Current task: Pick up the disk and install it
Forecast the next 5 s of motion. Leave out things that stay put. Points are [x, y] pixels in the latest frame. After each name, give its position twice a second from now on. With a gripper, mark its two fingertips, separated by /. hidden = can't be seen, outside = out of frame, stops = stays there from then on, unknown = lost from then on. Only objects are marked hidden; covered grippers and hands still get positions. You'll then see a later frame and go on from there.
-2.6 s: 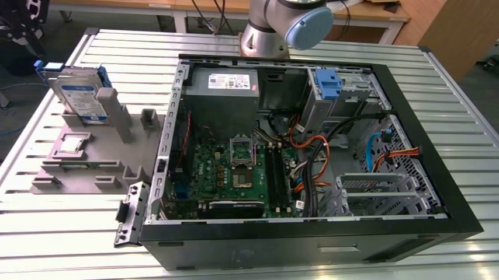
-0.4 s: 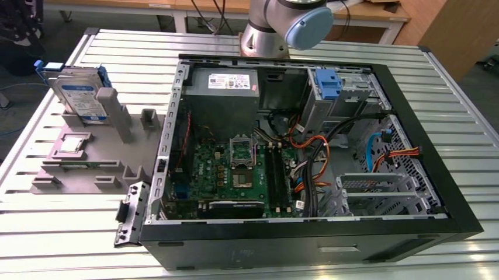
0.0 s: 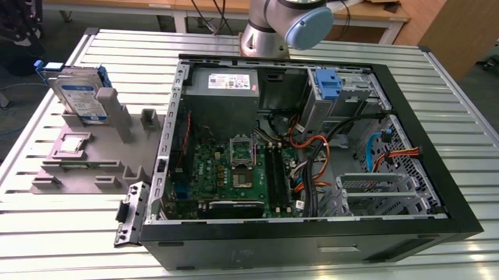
gripper: [39, 59]/[39, 59] [40, 59]/[39, 59] [42, 56]/[37, 62] [46, 52]/[32, 65] [47, 51]/[32, 67] [48, 52]/[34, 67] [50, 54]/[37, 69] [52, 56]/[39, 72] [54, 58]/[41, 74] stops

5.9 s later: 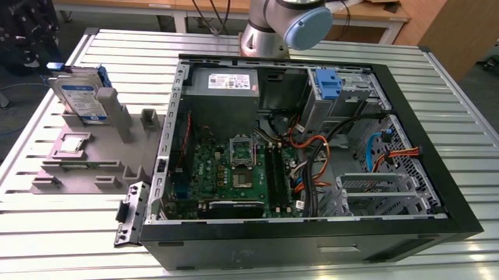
gripper: [58, 63]/[46, 79] [59, 65]/[47, 80] [60, 66]/[48, 81] [61, 67]/[49, 82] [62, 69]/[51, 84] [63, 71]/[53, 86] [64, 73]/[54, 88] stops

